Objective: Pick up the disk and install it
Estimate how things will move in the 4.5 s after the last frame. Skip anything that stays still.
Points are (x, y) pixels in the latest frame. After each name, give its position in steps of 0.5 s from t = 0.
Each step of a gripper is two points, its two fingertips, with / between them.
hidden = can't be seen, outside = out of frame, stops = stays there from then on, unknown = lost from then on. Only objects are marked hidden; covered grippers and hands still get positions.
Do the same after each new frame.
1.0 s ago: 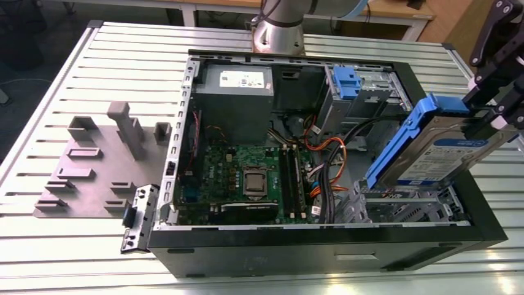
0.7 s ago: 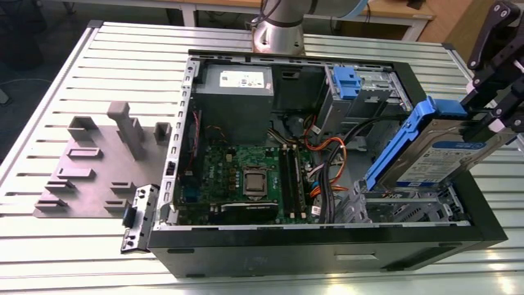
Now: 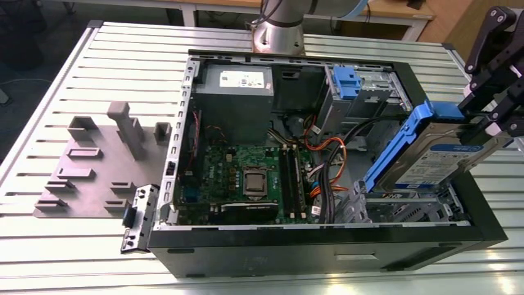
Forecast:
hard disk in blue caddy: (432, 152) (432, 152) (423, 162) (423, 163) (423, 164) stops
black robot gripper: (457, 120)/(463, 140) (457, 120)/(463, 141) (447, 133)/(453, 153) (446, 134)/(452, 154) (446, 135)/(452, 155) (445, 136)/(451, 157) stops

